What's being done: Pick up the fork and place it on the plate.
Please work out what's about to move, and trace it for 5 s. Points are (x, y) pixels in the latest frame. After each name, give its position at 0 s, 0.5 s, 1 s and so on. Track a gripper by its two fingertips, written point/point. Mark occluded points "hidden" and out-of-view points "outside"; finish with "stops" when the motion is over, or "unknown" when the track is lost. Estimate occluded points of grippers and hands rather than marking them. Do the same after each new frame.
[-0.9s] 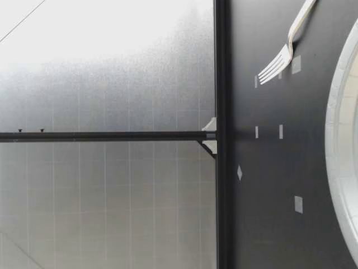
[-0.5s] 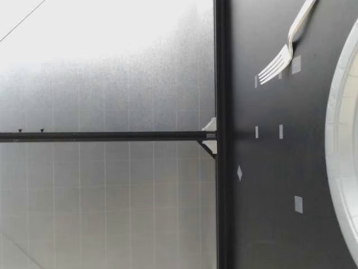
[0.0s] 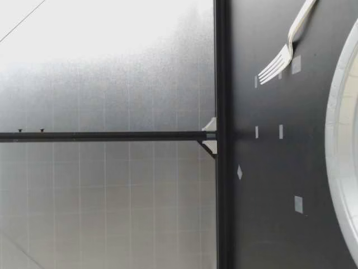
silver fork: (290, 38) (290, 38) (290, 38) (290, 38) (291, 38) (275, 49) (186, 94) (102, 130) (18, 166) (2, 167) (5, 163)
robot's left gripper: outside outside outside outside outside outside outside (54, 221)/(31, 229) (48, 192)/(14, 206) (57, 171)/(29, 178) (51, 173)/(47, 175)
robot's right gripper: outside outside (254, 47)/(245, 33) (275, 45)/(265, 27) (290, 43)/(278, 24) (288, 39)/(283, 32) (91, 124)/(94, 121) outside outside outside outside

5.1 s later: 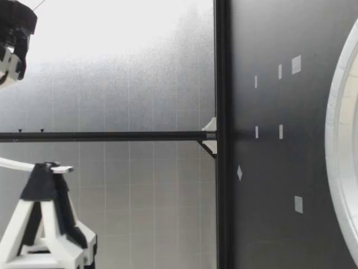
silver fork: (6, 163) (14, 192) (94, 216) (222, 238) (350, 259) hidden hidden hidden hidden hidden hidden
robot's left gripper: (54, 173)/(49, 174) (51, 189)/(46, 191) outside outside outside outside outside outside outside outside outside
robot's right gripper: outside outside (40, 60)/(65, 63) (70, 65)/(89, 63) (84, 61)/(102, 59) (87, 60)/(106, 58) stops

